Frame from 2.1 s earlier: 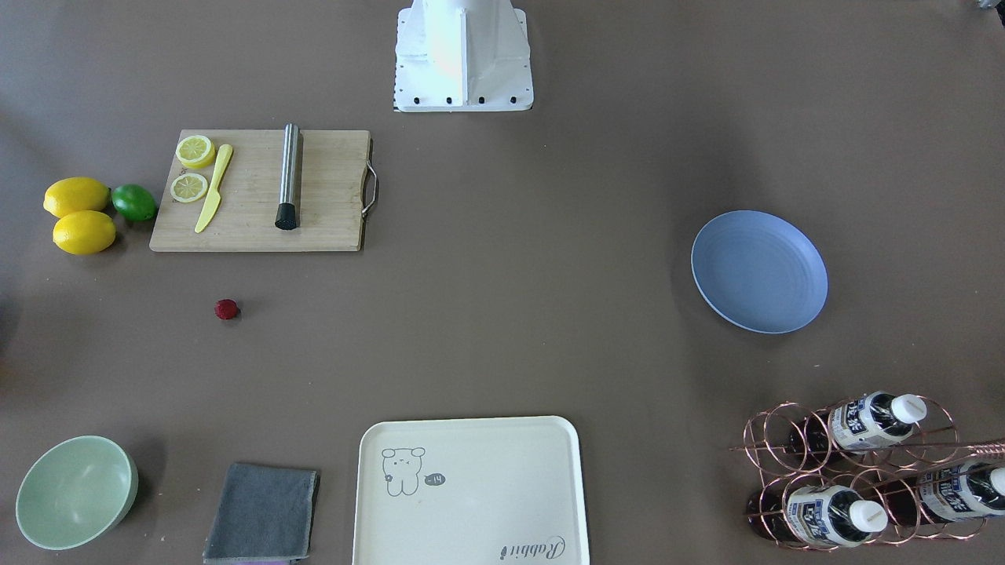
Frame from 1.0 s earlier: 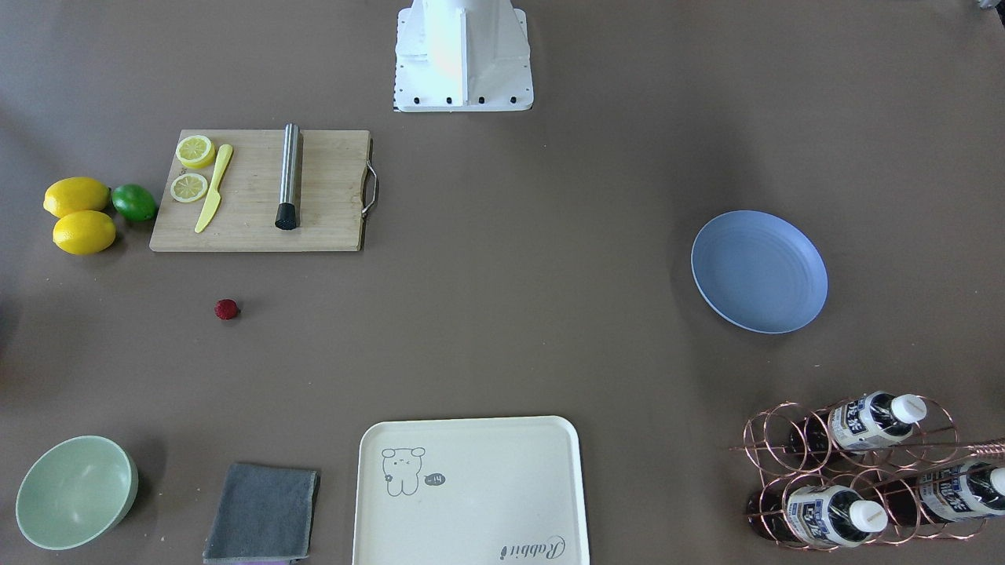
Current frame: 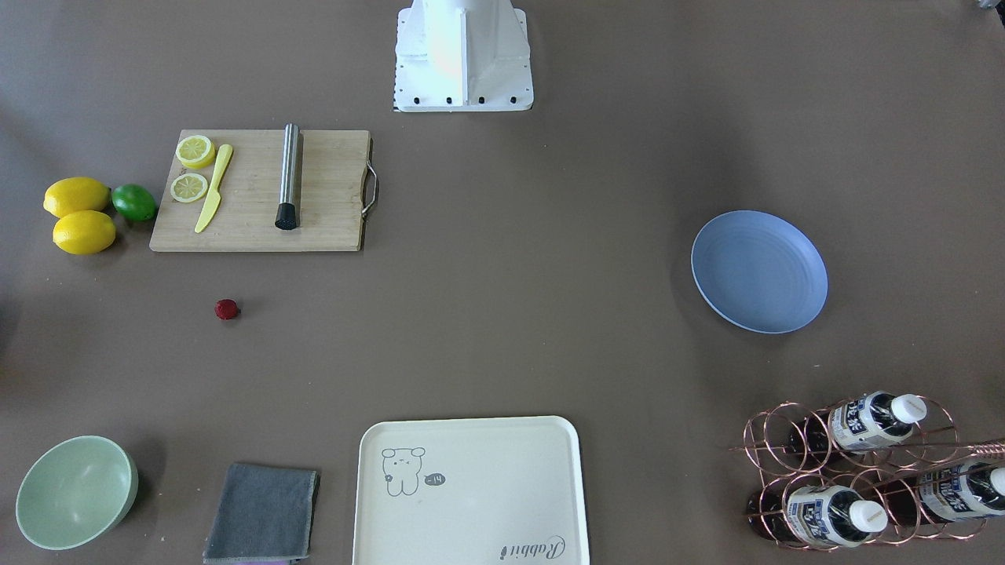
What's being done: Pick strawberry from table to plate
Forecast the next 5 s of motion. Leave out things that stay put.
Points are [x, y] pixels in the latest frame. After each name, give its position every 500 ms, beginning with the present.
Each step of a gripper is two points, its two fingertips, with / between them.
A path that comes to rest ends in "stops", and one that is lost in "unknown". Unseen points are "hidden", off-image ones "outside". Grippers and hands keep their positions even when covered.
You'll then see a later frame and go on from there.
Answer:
robot's left gripper: outside outside outside outside outside outside/[978, 251] [925, 272]/[873, 256] [876, 280]/[829, 266] [846, 285]/[800, 271] [817, 285]/[786, 274] [802, 277]/[793, 274]

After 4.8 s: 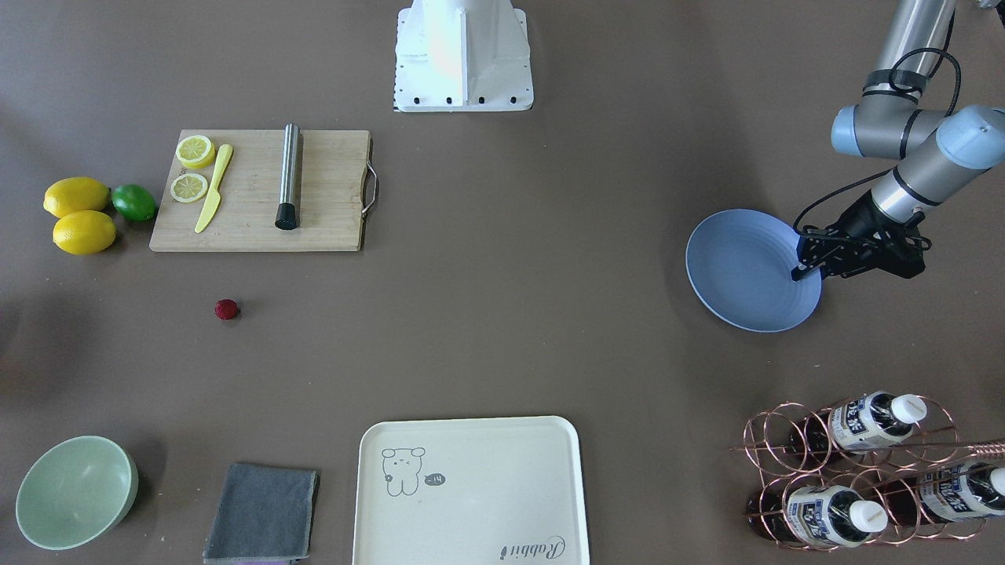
blue plate: [754, 270] [745, 256] [681, 251] [607, 246] [538, 239] [482, 230] [468, 225] stops
robot's left gripper: [808, 282]/[791, 276] [804, 269]/[802, 269] [790, 269]/[789, 268] [695, 251]/[693, 251] [592, 236]/[590, 236] [548, 226]/[546, 226] [531, 222]/[529, 222] [540, 223]/[522, 221] [568, 227]/[516, 220] [577, 232]/[525, 226] [586, 237]/[532, 228]
robot's right gripper: outside outside outside outside [68, 283]/outside [130, 289]/[62, 296] [150, 292]/[82, 298] [163, 295]/[96, 302] [187, 311]/[125, 318] [217, 313]/[159, 317] [252, 310]/[195, 313]

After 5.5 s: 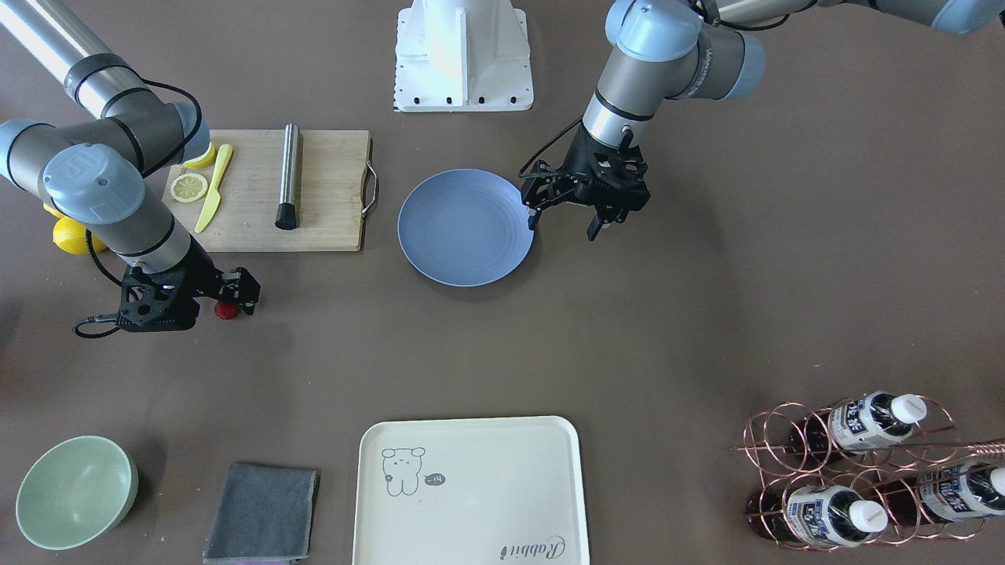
red strawberry: [226, 309] [231, 307] [266, 295] [311, 279] [369, 259] [427, 239] [465, 227] stops
robot's left gripper: [587, 237]/[533, 227] [595, 241]/[540, 231] [677, 265]/[618, 249] [796, 282]/[731, 269] [943, 274]/[875, 261] outside/[958, 236] outside/[987, 225] outside/[989, 226] outside/[989, 224] outside/[1003, 217] outside
robot's right gripper: [251, 311]/[199, 314] [239, 315]/[220, 316] [260, 304]/[241, 306] [334, 279]/[314, 281] [433, 236]/[414, 239] [472, 222]/[454, 226] [475, 234]/[458, 237] [478, 232]/[460, 236] [469, 236]/[419, 244] [305, 260]/[244, 272] [51, 284]/outside

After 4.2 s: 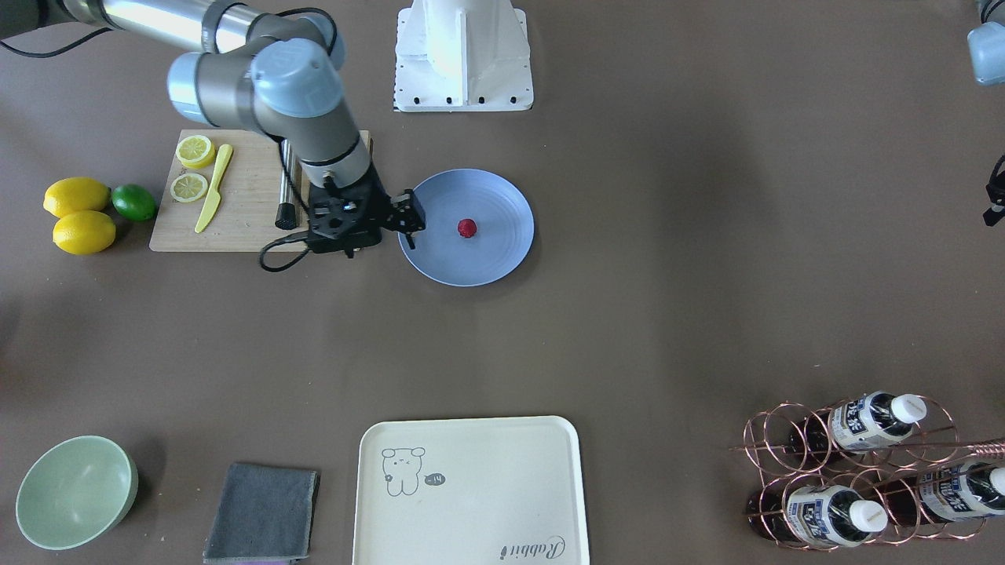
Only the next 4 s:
robot's left gripper: outside/[991, 221] outside outside outside/[1003, 208] outside outside outside outside outside
robot's right gripper: [412, 247]/[356, 256] [198, 272]/[133, 287] outside outside outside outside stops

